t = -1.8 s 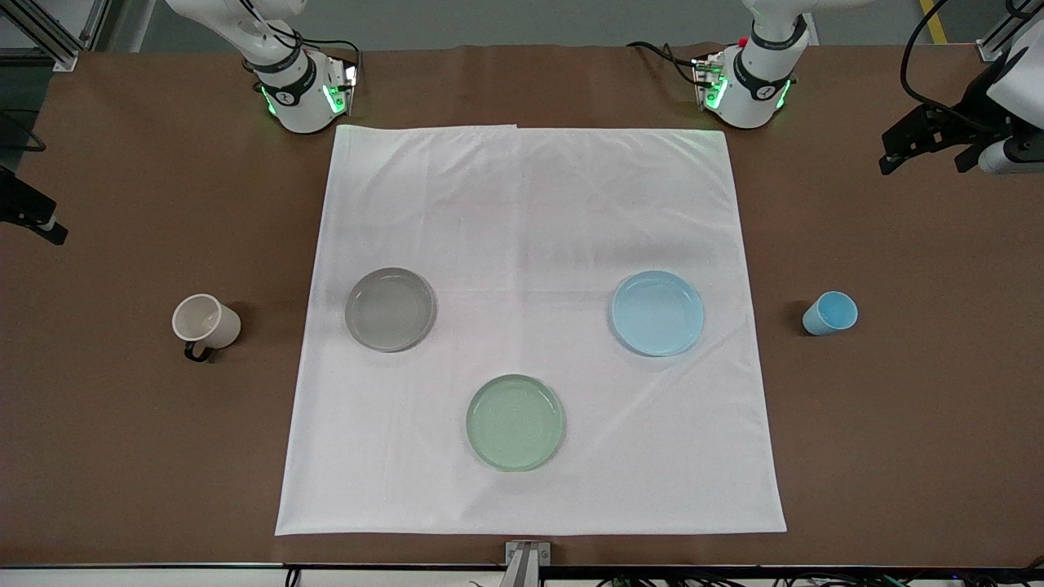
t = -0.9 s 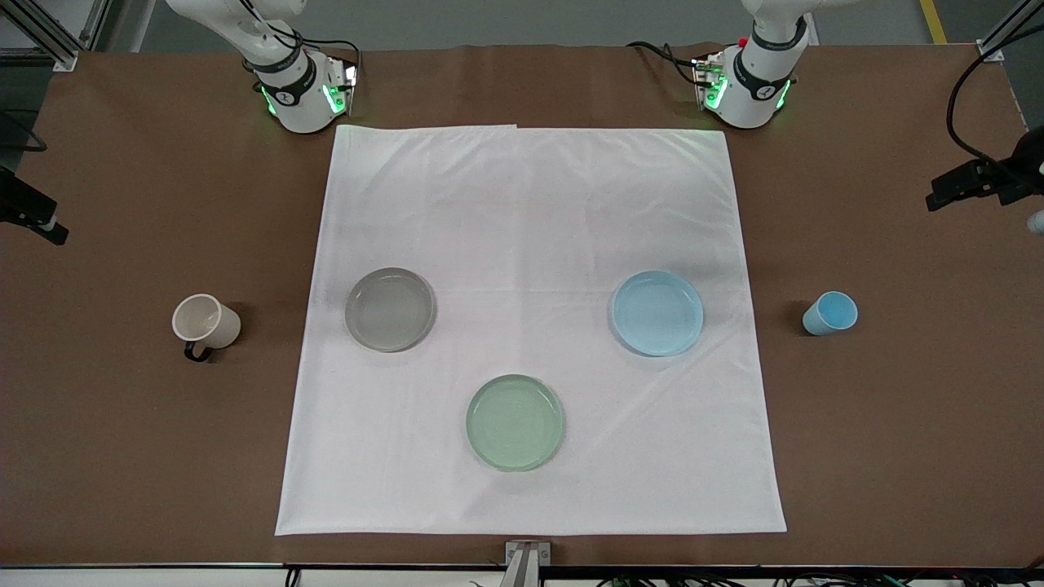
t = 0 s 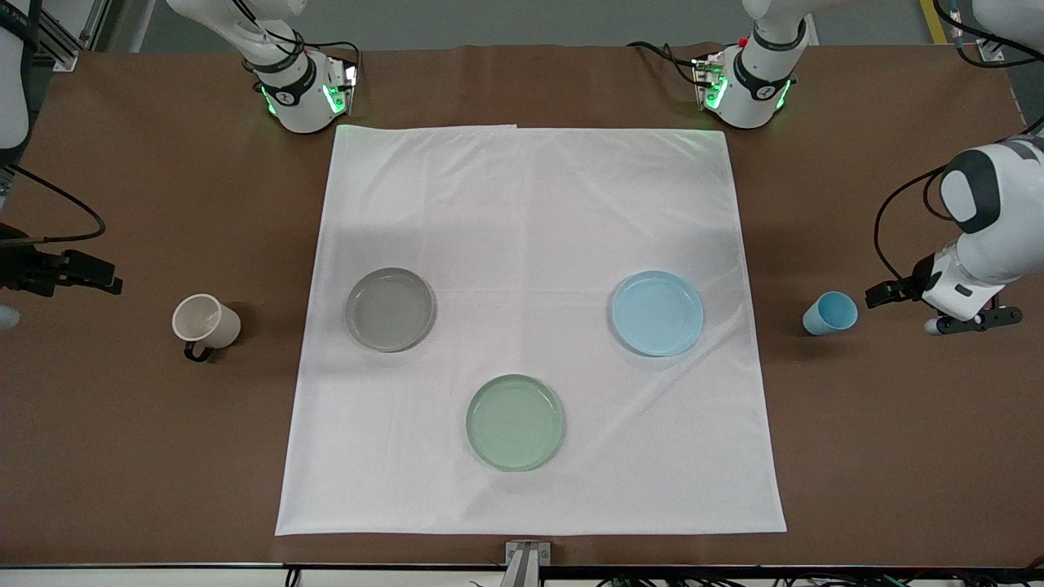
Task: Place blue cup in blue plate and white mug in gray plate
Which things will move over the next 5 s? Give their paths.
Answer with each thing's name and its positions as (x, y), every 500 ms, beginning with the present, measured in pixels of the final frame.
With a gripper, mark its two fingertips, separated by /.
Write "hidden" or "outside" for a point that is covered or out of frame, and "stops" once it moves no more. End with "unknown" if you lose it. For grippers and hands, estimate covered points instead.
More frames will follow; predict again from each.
white mug: (206, 323) (206, 323) (206, 323) (206, 323) (206, 323) (205, 323) (204, 323) (224, 315) (332, 291) (370, 294) (387, 298)
blue cup: (830, 313) (830, 313) (830, 313) (824, 314) (795, 311) (742, 307) (712, 299) (695, 295) (696, 297) (687, 298) (675, 299)
robot's left gripper: (870, 305)/(911, 298) (850, 308)/(881, 303) (848, 309)/(856, 308) (844, 312)/(845, 312) (813, 308)/(815, 307) (757, 302)/(759, 302) (725, 293)/(726, 292) (709, 288)/(711, 288) (711, 289)/(712, 288) (709, 289)/(711, 289) (685, 293)/(687, 292)
robot's right gripper: (56, 290)/(118, 288) (106, 340)/(158, 342) (145, 350)/(191, 353) (161, 350)/(204, 353) (177, 353)/(205, 356) (183, 356)/(202, 358) (189, 357)/(199, 358) (213, 356)/(223, 355) (327, 329)/(336, 327) (378, 331)/(387, 330) (378, 333)/(388, 332)

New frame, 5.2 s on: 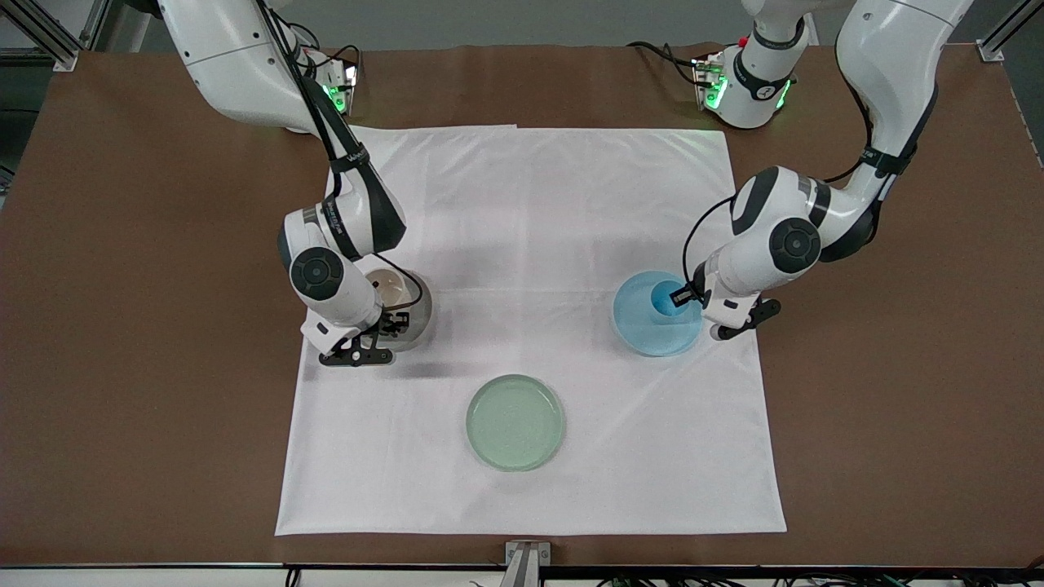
robot's left gripper: (680, 296)/(685, 293) (687, 324)/(719, 306) (807, 333)/(857, 310) (886, 286)/(949, 268) (924, 196)/(996, 191) (896, 153)/(967, 151) (893, 149)/(963, 144) (885, 155)/(954, 147) (893, 155)/(962, 146) stops
robot's right gripper: (373, 333)/(394, 332) (300, 269)/(351, 271) (171, 229)/(224, 228) (112, 238)/(168, 237) (44, 243)/(109, 243) (13, 245)/(83, 245) stops

